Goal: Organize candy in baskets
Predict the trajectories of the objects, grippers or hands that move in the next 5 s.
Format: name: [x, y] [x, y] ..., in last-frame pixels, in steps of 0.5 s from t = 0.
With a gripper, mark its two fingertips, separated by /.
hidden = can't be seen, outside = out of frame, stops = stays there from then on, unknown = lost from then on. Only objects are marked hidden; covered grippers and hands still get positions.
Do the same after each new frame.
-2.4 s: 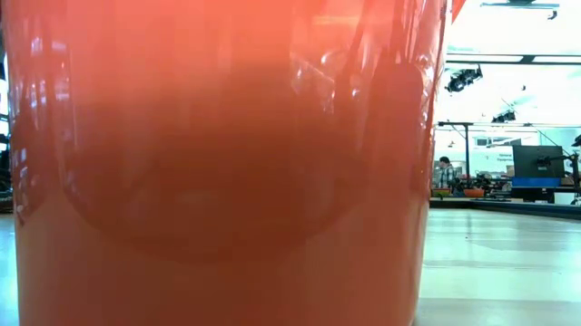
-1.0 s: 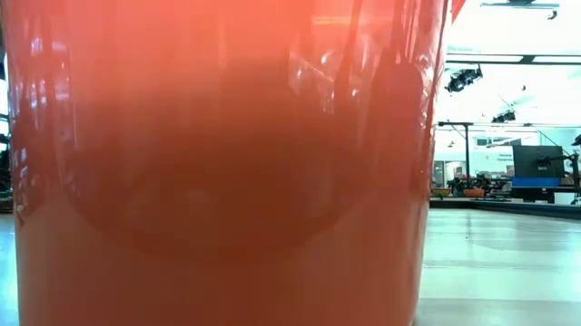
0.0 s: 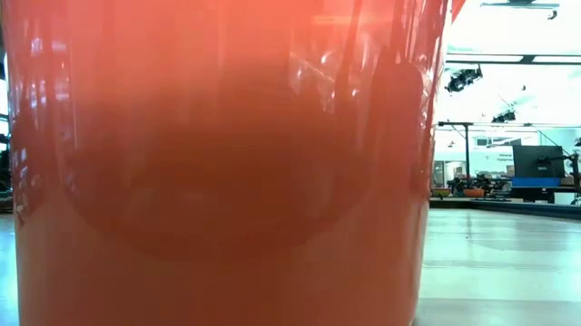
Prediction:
right gripper: outside outside outside [528, 56]/[543, 68] [513, 60]/[528, 72] [496, 67]/[512, 78] [495, 68]/[509, 79] [495, 68]/[509, 79] [495, 68]/[509, 79] [493, 69]/[506, 79] [471, 63]/[485, 75]

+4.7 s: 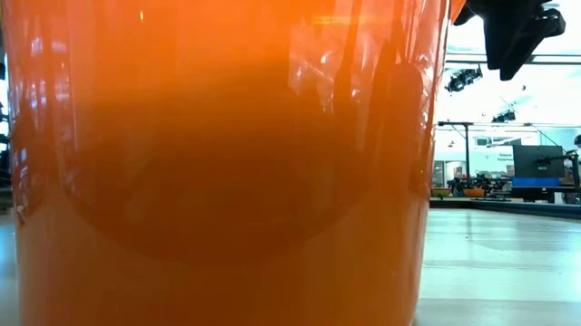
right gripper: [492, 69]/[505, 80] [454, 59]/[467, 72] [395, 50]/[408, 62] outside outside outside outside outside outside outside outside

